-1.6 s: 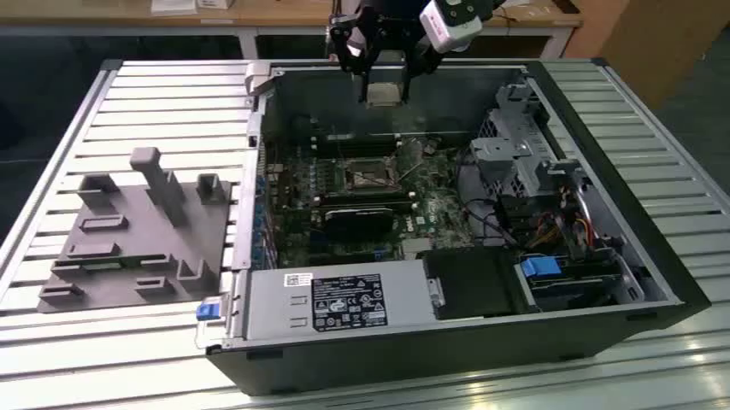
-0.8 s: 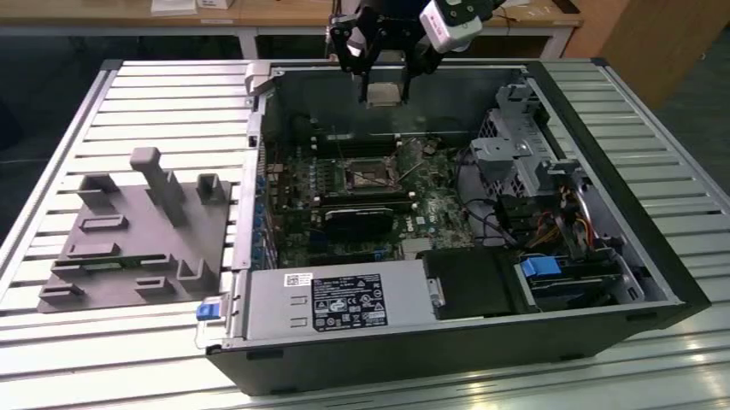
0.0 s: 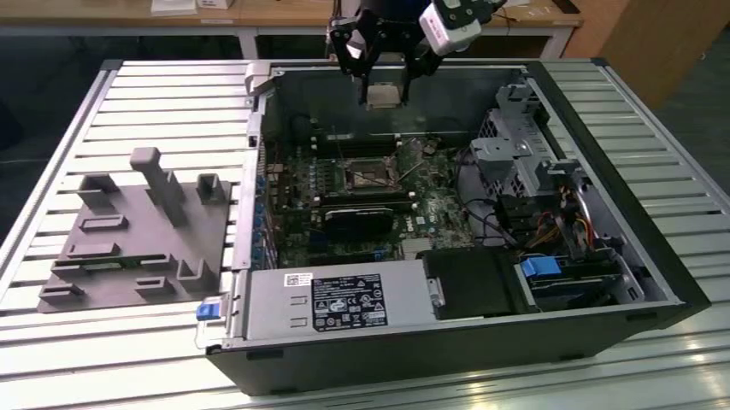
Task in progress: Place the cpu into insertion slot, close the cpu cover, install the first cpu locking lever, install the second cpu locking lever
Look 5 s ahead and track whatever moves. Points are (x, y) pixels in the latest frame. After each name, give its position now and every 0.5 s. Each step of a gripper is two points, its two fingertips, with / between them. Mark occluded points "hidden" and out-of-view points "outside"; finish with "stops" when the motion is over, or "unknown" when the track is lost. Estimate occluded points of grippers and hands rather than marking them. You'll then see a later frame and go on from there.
silver square CPU: (383, 97) (382, 102) (381, 107) (380, 113) (379, 118) (379, 123) (378, 128) (378, 132) stops
gripper: (399, 108)/(367, 108) (398, 113)/(366, 113) (397, 118)/(366, 118) (395, 123)/(364, 124) (394, 128)/(364, 128) (393, 133)/(363, 133) (393, 137)/(363, 137) (392, 140)/(363, 140) (393, 143)/(364, 141) stops

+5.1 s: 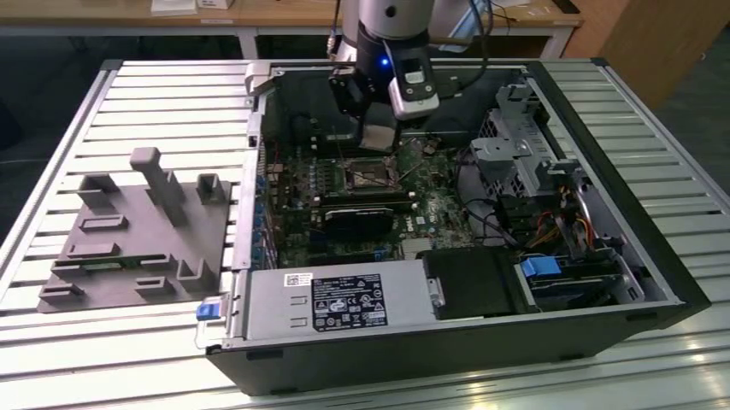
gripper: (394, 148)/(366, 142) (395, 151)/(367, 142) (395, 153)/(368, 143) (395, 154)/(370, 143) (396, 156)/(371, 143) (396, 158)/(373, 143) (396, 160)/(374, 144) (396, 161)/(376, 144) stops

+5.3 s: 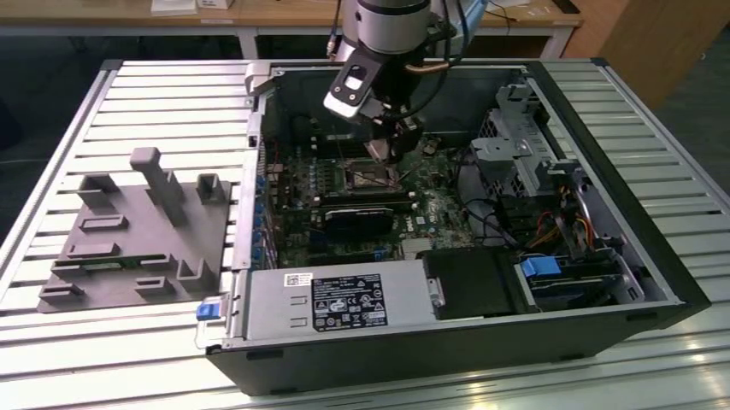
gripper: (394, 167)/(382, 147) (393, 169)/(384, 148) (392, 171)/(384, 150) (390, 172)/(383, 150) (388, 173)/(382, 151) (387, 175)/(382, 153) (385, 177)/(380, 155) stops

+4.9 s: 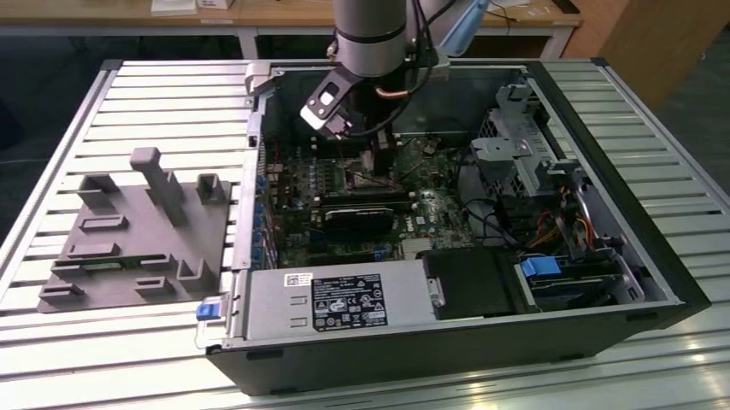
silver square CPU: (375, 159) (372, 159) (372, 161) (372, 163) (371, 164) (370, 166) (370, 168) stops

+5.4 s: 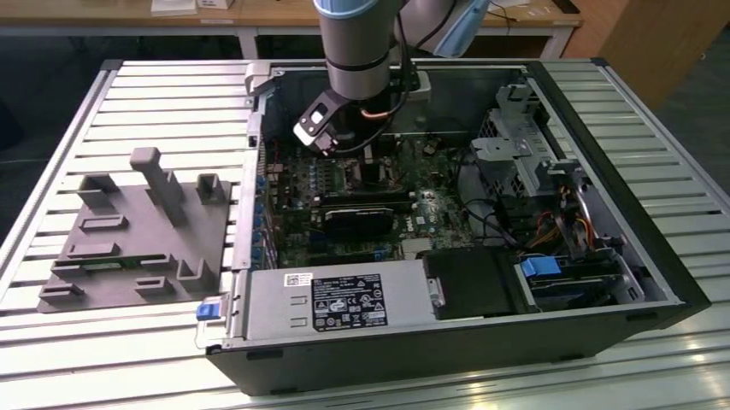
gripper: (371, 188)/(369, 168) (371, 189)/(369, 168) (371, 189)/(369, 168) (372, 190)/(369, 166) (372, 189)/(369, 165) (372, 185)/(370, 161) (372, 184)/(370, 161) (372, 184)/(370, 161) (372, 180)/(370, 167) (371, 176)/(371, 172) (371, 174)/(371, 173)

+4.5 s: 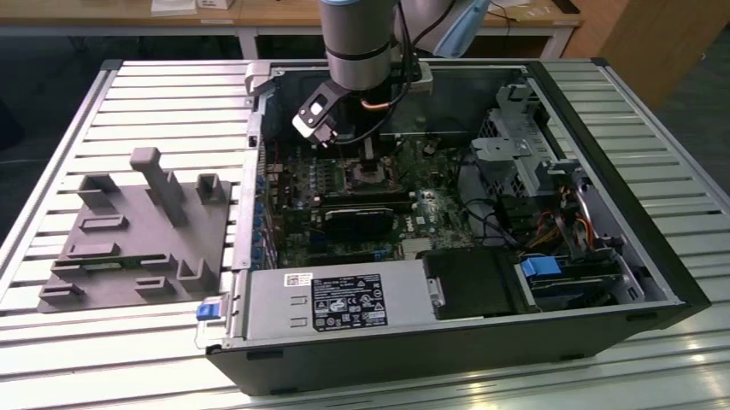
gripper: (371, 176)/(371, 172) (371, 174)/(371, 173) (366, 175)/(366, 174) (366, 174)/(366, 174) (371, 174)/(371, 174) (372, 174)/(372, 173) (372, 169)/(372, 169) (373, 164)/(373, 164) (373, 158)/(373, 158) stops

